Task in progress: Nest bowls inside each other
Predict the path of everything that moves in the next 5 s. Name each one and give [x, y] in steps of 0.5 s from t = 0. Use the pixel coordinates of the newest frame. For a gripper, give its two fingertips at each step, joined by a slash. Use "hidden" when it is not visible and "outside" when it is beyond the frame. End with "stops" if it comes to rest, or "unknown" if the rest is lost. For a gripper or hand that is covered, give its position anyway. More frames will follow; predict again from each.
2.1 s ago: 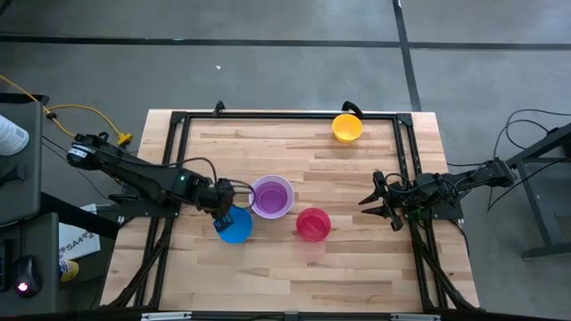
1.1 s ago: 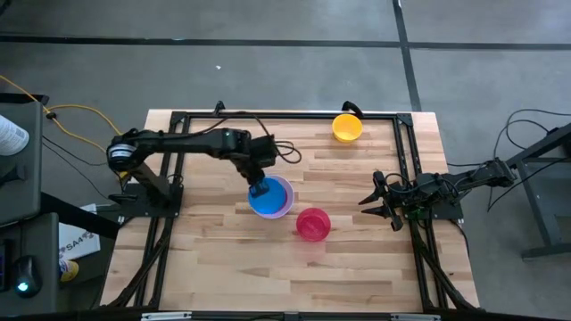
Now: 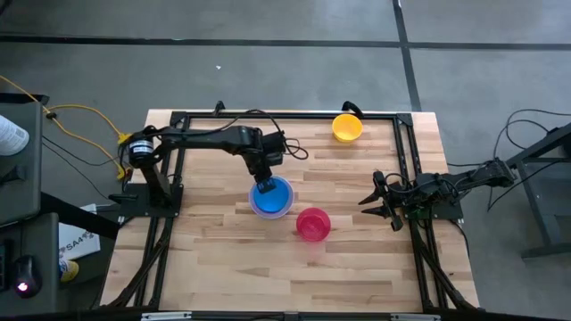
robot's left gripper: [267, 179]/[267, 179] [267, 179]/[267, 179] [268, 180]/[268, 182] [270, 178]/[271, 181] [271, 166]/[272, 168] [267, 163]/[268, 166] [266, 163]/[267, 165] [256, 169]/[257, 171] [248, 178]/[248, 181] [241, 186]/[241, 187] [236, 187]/[236, 188]

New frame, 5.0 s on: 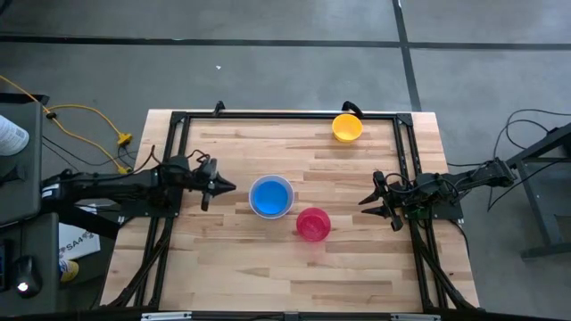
robot's right gripper: [361, 211]/[359, 205] [361, 211]/[359, 205] [361, 211]/[359, 205] [361, 211]/[359, 205] [361, 211]/[359, 205] [361, 211]/[359, 205] [361, 211]/[359, 205] [361, 211]/[359, 205] [361, 210]/[358, 203] [360, 204]/[358, 198] [356, 182]/[357, 176]

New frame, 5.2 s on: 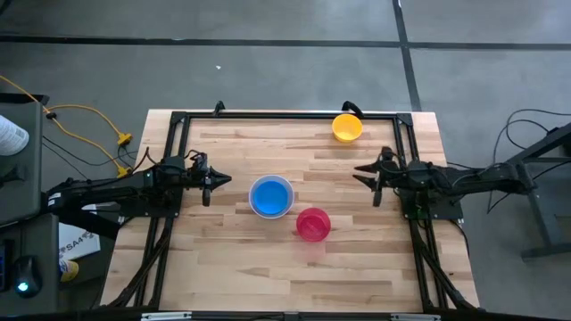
robot's right gripper: [352, 175]/[353, 169] [349, 150]/[352, 144] [343, 142]/[346, 137] [342, 138]/[344, 132] [349, 142]/[350, 137] [347, 141]/[348, 135] [346, 141]/[347, 136] stops

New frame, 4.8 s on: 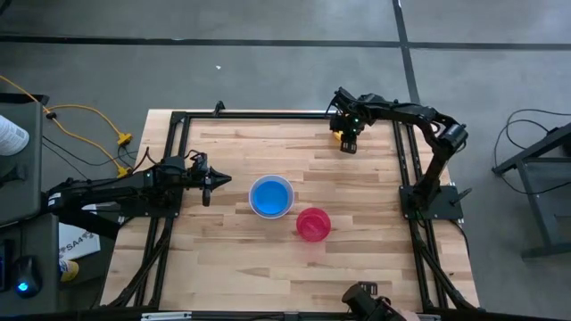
robot's right gripper: [342, 141]/[343, 136] [344, 139]/[344, 135] [343, 140]/[344, 135] [343, 141]/[344, 136] [342, 143]/[343, 138] [343, 142]/[344, 137] [344, 140]/[345, 137] [344, 138]/[344, 138] [344, 139]/[344, 139] [338, 146]/[338, 146] [326, 146]/[326, 145]

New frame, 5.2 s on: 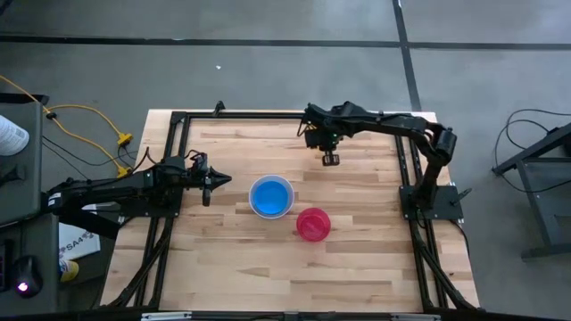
yellow bowl: hidden hidden [302, 169] [292, 177] [279, 197] [272, 194] [269, 193] [269, 194] stops
robot's right gripper: [320, 147]/[320, 147] [312, 166]/[312, 166] [312, 185]/[312, 185] [304, 192]/[304, 192] [296, 205]/[296, 205] [286, 206]/[286, 206] [282, 205]/[282, 205] [280, 208]/[280, 208] stops

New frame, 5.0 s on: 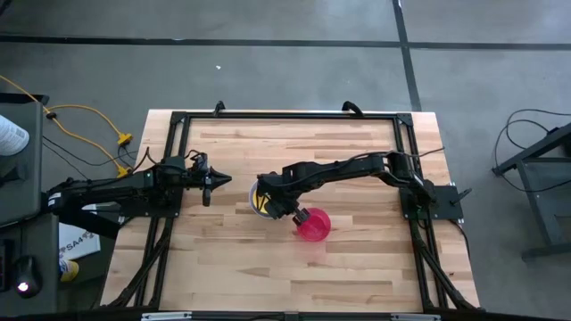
robot's right gripper: [279, 210]/[277, 207] [279, 215]/[276, 212] [281, 214]/[278, 211] [282, 214]/[281, 210] [296, 206]/[297, 202] [307, 206]/[308, 202] [302, 207]/[303, 203] [314, 204]/[315, 200] [318, 205]/[319, 201] [316, 209]/[317, 205] [317, 211]/[317, 207]

